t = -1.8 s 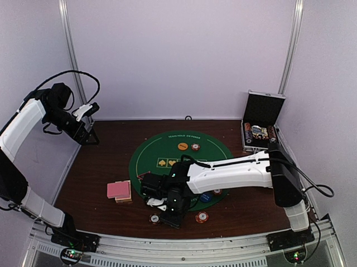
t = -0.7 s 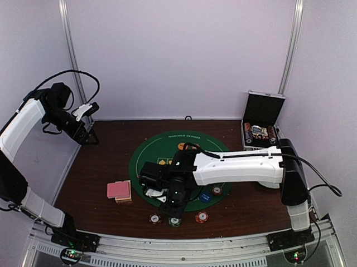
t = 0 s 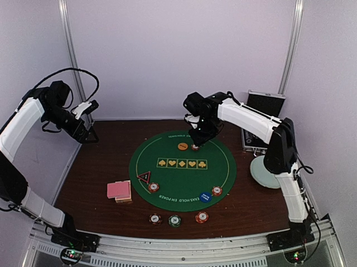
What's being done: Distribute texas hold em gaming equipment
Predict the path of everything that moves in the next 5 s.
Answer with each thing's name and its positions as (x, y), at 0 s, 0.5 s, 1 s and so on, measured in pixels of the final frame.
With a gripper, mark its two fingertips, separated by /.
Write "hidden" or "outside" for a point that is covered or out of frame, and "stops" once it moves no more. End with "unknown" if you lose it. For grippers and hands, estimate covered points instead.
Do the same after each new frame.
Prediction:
robot's right gripper: (197, 145)/(204, 141) (203, 149)/(210, 145) (202, 152)/(210, 149) (200, 150)/(212, 145) (174, 186)/(190, 169) (170, 229)/(183, 208) (170, 231)/(181, 212) (172, 229)/(179, 215) (172, 227)/(178, 216) (172, 225)/(177, 216) (166, 206)/(172, 198)

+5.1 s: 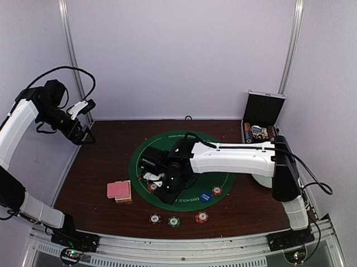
robot's right gripper: (165, 201)/(171, 193) (164, 195)/(170, 188) (160, 198)/(169, 188) (163, 195)/(173, 184) (170, 222)/(181, 206) (171, 226)/(180, 212) (172, 224)/(177, 215) (172, 223)/(177, 215) (179, 195)/(186, 187) (205, 177)/(213, 172) (214, 179)/(222, 175)

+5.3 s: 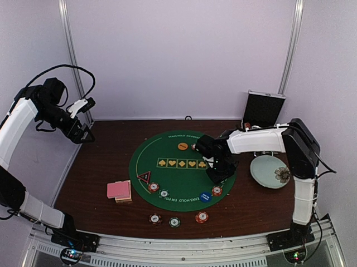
robot's right gripper: (217, 182)/(224, 178) (216, 182)/(227, 175) (180, 179)/(198, 165) (150, 218)/(164, 198) (151, 225)/(161, 207) (153, 225)/(160, 211) (154, 223)/(159, 212) (156, 222)/(161, 213) (154, 192)/(160, 183) (160, 174)/(168, 168) (156, 177)/(163, 172)

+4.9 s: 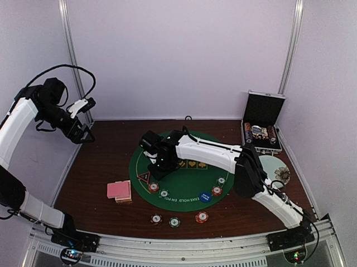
robot's right gripper: (157, 177)/(164, 172) (152, 180)/(164, 173) (151, 170)/(165, 162) (151, 211)/(165, 193) (153, 225)/(163, 209) (153, 225)/(160, 212) (154, 226)/(159, 215) stops

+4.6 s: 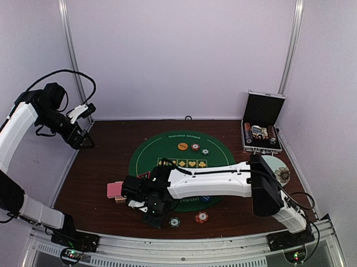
robot's right gripper: (153, 226)/(158, 215) (154, 226)/(159, 216) (156, 224)/(160, 215) (158, 199)/(163, 191) (179, 156)/(186, 151) (183, 158)/(189, 153) (182, 156)/(192, 151) (178, 158)/(189, 151) (156, 199)/(169, 183) (150, 229)/(160, 210) (154, 230)/(161, 215)

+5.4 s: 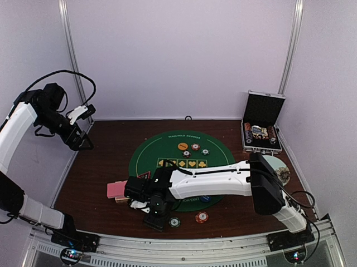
robot's left gripper: (83, 137)/(93, 148) (84, 137)/(93, 148) (84, 137)/(93, 148) (84, 137)/(93, 148) (84, 137)/(93, 148) (84, 137)/(93, 148) (84, 137)/(93, 148) (83, 137)/(93, 148) (84, 137)/(93, 148) (86, 154)/(93, 167) (96, 172)/(98, 189)
robot's right gripper: (154, 228)/(161, 214) (153, 226)/(159, 213) (155, 226)/(159, 216) (154, 226)/(159, 215) (154, 225)/(159, 215) (154, 226)/(159, 215) (155, 225)/(159, 216) (163, 211)/(168, 202) (192, 202)/(198, 194) (190, 204)/(197, 196) (185, 202)/(201, 188)

